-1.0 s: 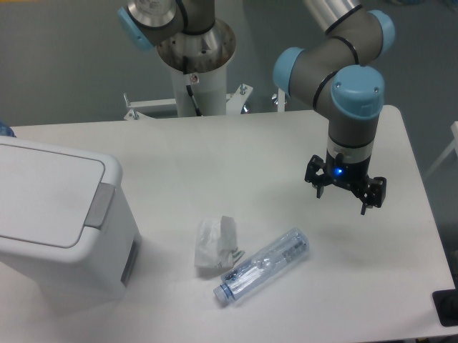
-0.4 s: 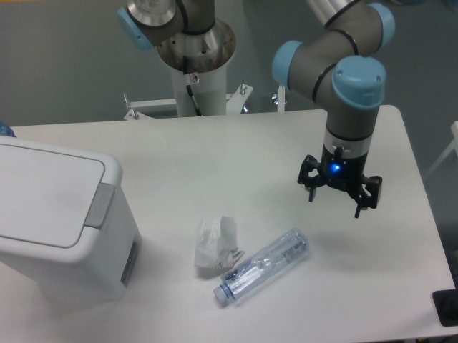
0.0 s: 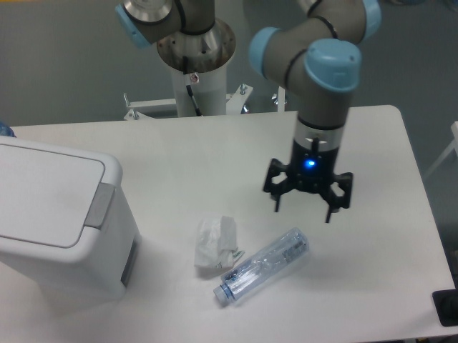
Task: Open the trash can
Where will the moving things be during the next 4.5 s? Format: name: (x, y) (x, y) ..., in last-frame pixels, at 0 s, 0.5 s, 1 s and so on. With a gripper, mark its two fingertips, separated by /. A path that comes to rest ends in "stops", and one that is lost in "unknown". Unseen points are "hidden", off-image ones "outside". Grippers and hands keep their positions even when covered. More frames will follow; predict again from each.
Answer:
white trash can lid: (44, 194) (44, 194) (44, 194) (44, 194) (44, 194) (44, 194) (28, 167) (9, 135) hidden hidden
black two-finger gripper: (276, 212)/(327, 222) (211, 216)/(270, 222) (129, 212)/(192, 224) (99, 209)/(161, 223) (97, 210)/(157, 224) (100, 212)/(159, 226) (101, 213)/(160, 226) (102, 213)/(161, 227) (126, 216)/(186, 226) (201, 220)/(260, 225)

